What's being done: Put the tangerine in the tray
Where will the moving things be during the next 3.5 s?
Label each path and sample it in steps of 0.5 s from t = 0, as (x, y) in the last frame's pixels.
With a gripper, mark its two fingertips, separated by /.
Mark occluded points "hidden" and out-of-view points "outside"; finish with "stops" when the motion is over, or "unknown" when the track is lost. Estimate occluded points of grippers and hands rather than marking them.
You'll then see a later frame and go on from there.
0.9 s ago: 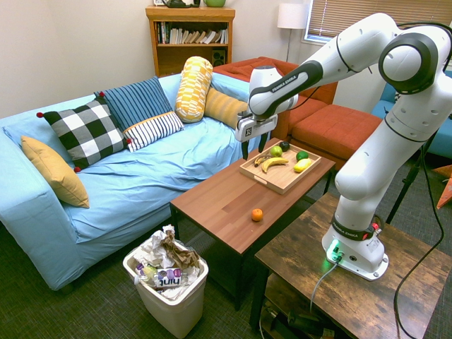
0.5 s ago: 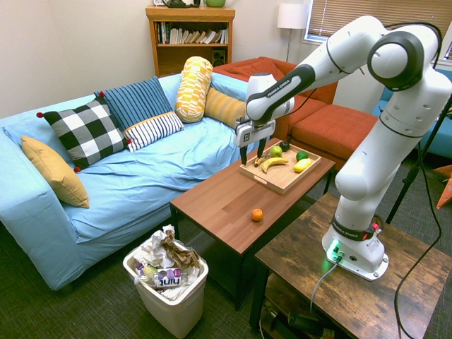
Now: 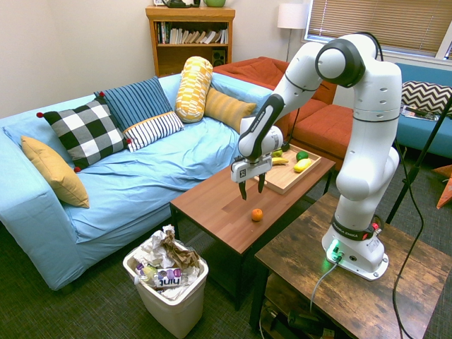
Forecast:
orange tangerine: (257, 215) (257, 215) (257, 215) (258, 214) (256, 186) (266, 162) (275, 162) (275, 171)
robot gripper: (244, 199)/(260, 193) (250, 216)/(266, 209) (251, 218)/(266, 212) (254, 217)/(265, 212) (252, 188)/(261, 185) (262, 164)/(271, 161) (271, 163)/(280, 162) (271, 172)/(280, 171)

